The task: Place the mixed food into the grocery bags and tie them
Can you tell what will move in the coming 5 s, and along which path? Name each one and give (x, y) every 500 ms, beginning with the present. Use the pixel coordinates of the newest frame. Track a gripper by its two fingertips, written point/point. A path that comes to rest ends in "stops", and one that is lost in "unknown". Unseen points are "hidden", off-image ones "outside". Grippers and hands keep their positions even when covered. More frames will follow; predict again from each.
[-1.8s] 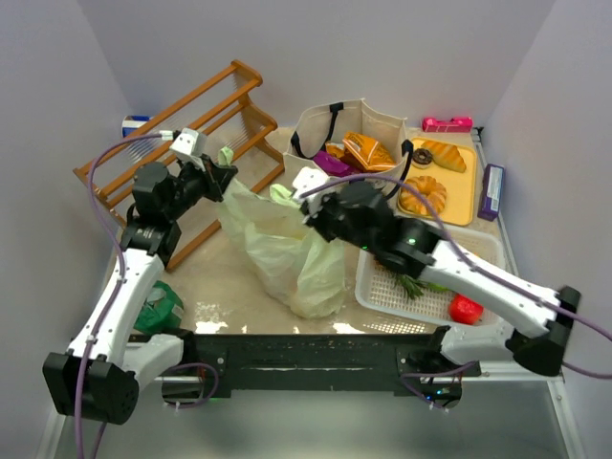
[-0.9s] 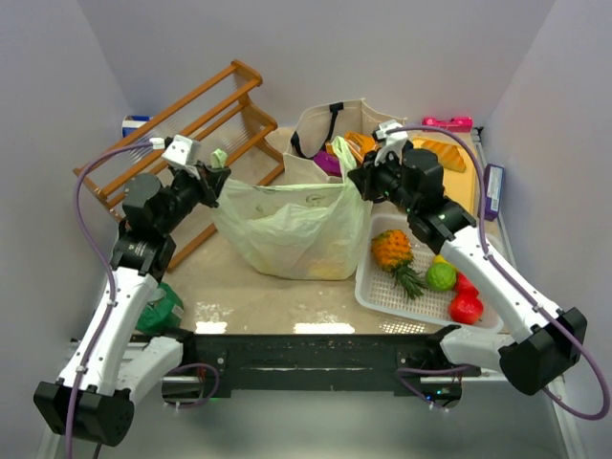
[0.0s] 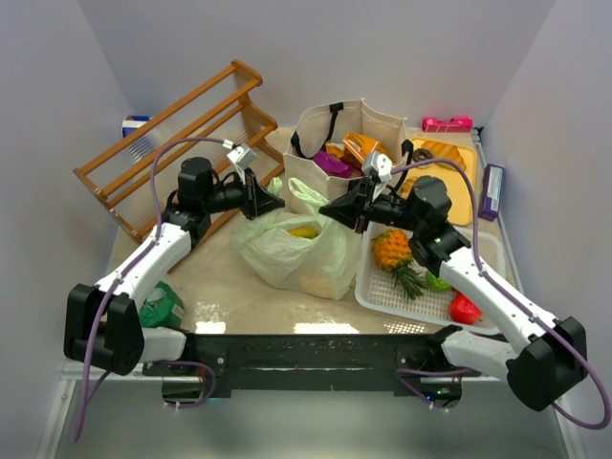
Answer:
light green plastic bag: (298, 247) (298, 256) (298, 259) (299, 260) (299, 260) stops
robot's left gripper: (284, 202)/(284, 202) (299, 215)/(299, 215) (290, 215)/(298, 229) (279, 212)/(291, 236) (281, 212)/(291, 231) (283, 220)/(293, 239) (287, 216)/(297, 234) (295, 224)/(296, 225) (297, 230)/(297, 230) (298, 237)/(298, 237) (301, 241)/(301, 241)
robot's right gripper: (320, 208)/(320, 208) (314, 233)/(314, 232) (313, 233)/(313, 232) (311, 227)/(311, 227) (312, 234)/(312, 234) (311, 231)/(311, 231) (308, 237)/(308, 237) (309, 244)/(310, 244) (315, 221)/(329, 207) (312, 221)/(330, 214) (313, 245)/(324, 235)

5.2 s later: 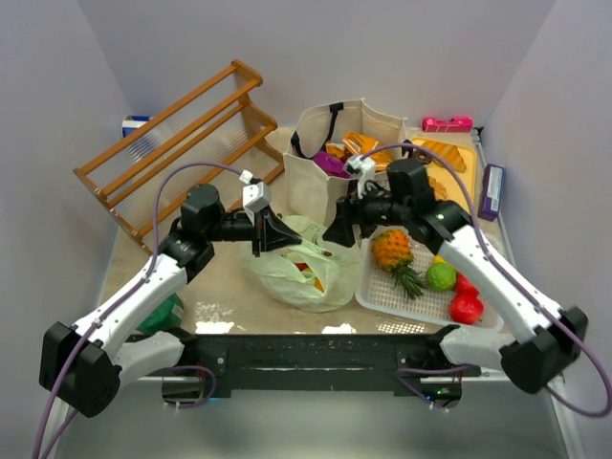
light green plastic bag: (302, 264) (299, 264) (297, 264) (303, 260) (304, 260) (304, 259) (307, 248) (306, 234) (308, 235) stops
robot's left gripper: (301, 239)/(301, 239) (306, 234)/(306, 234) (317, 222)/(317, 223) (297, 221)/(308, 253) (311, 244)/(318, 268) (316, 244)/(316, 244) (275, 193)/(275, 193) (238, 183)/(238, 183) (260, 192)/(260, 192) (274, 198)/(274, 198) (277, 200)/(277, 200)
robot's right gripper: (323, 237)/(338, 221) (318, 255)/(336, 226) (324, 249)/(329, 242) (340, 230)/(340, 230) (341, 228)/(342, 228) (344, 228)/(344, 228) (326, 214)/(327, 214) (336, 179)/(336, 179) (336, 179)/(361, 162) (282, 202)/(290, 189) (277, 199)/(281, 190)

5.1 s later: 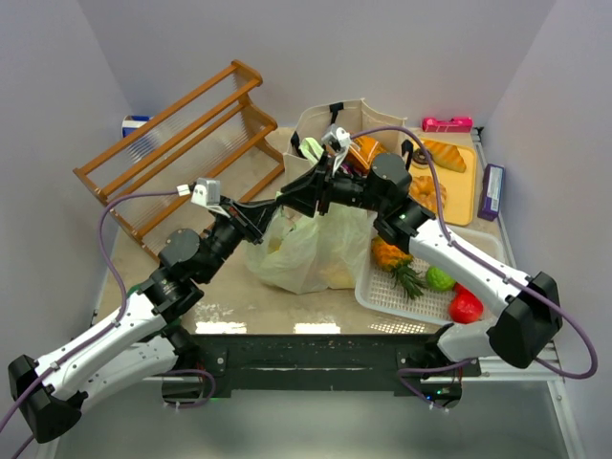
robot's left gripper: (277, 200)/(277, 200) (274, 198)/(283, 202) (260, 174)/(285, 198) (297, 197)/(303, 226) (303, 217)/(303, 229) (302, 232)/(302, 234) (294, 220)/(294, 220) (292, 216)/(292, 216) (289, 210)/(289, 210) (271, 194)/(271, 194) (245, 182)/(245, 182)
robot's right gripper: (277, 199)/(280, 191) (276, 195)/(276, 195) (280, 192)/(280, 192) (286, 193)/(286, 193) (287, 191)/(287, 191) (285, 190)/(285, 189) (304, 172)/(319, 150) (311, 166)/(334, 142) (316, 177)/(332, 161) (348, 166)/(349, 165) (354, 163)/(354, 163)

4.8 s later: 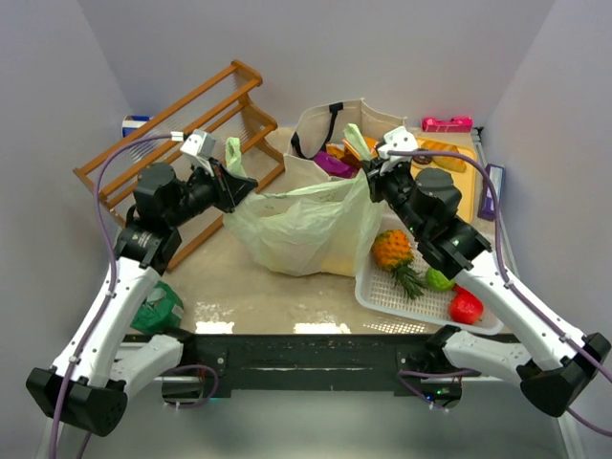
light green plastic bag: (306, 224) (300, 236) (297, 248) (298, 254) stops
robot's left gripper: (256, 181)/(256, 181) (247, 190)/(247, 190) (290, 225)/(290, 225) (281, 218)/(289, 230) (273, 209)/(286, 231) (275, 208)/(289, 229) (282, 209)/(294, 226) (296, 215)/(297, 215) stops
robot's right gripper: (363, 160)/(363, 160) (335, 173)/(335, 173) (311, 209)/(312, 209) (297, 221)/(297, 221) (294, 220)/(294, 220) (297, 227)/(297, 227) (299, 228)/(299, 228) (304, 227)/(304, 227) (314, 212)/(315, 209) (322, 210)/(337, 192) (304, 191)/(319, 180)

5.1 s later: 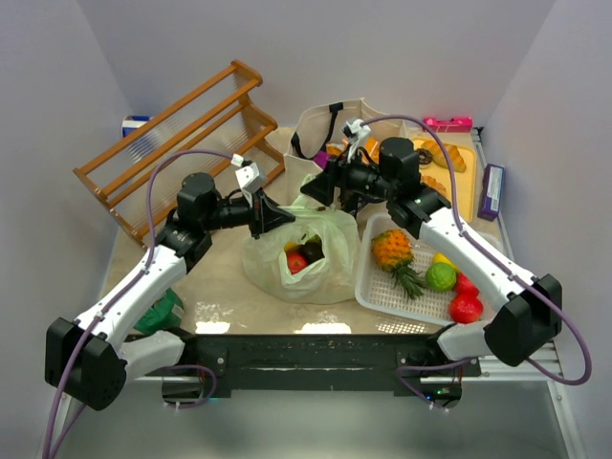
robot's left gripper: (295, 216)/(295, 216) (295, 217)/(295, 217) (294, 213)/(294, 213) (294, 225)/(294, 225) (294, 231)/(295, 234) (296, 231)/(300, 238) (302, 238)/(302, 238) (306, 237)/(306, 237) (308, 239)/(308, 239) (308, 240)/(308, 240) (311, 247)/(311, 247)
robot's right gripper: (301, 188)/(315, 178) (302, 182)/(303, 180) (296, 216)/(296, 216) (295, 247)/(296, 246) (300, 248)/(300, 248) (300, 251)/(300, 251) (302, 254)/(302, 254) (309, 258)/(321, 247) (317, 241)/(325, 248) (308, 236)/(317, 252) (307, 233)/(316, 250)

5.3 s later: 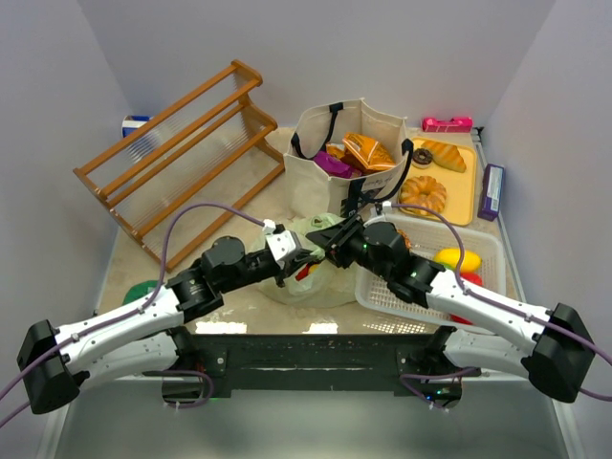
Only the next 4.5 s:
robot's left gripper: (315, 254)/(315, 254) (322, 262)/(325, 271) (291, 224)/(312, 243) (320, 265)/(329, 282) (310, 247)/(324, 274) (296, 225)/(314, 243) (293, 219)/(305, 229) (304, 227)/(313, 238) (312, 233)/(313, 234) (314, 237)/(314, 237)
robot's right gripper: (308, 235)/(312, 242) (314, 236)/(314, 236) (320, 227)/(321, 227) (320, 222)/(320, 222) (311, 221)/(311, 221) (306, 225)/(307, 225) (303, 225)/(303, 225) (302, 224)/(303, 224) (303, 224)/(303, 224) (306, 229)/(319, 230)

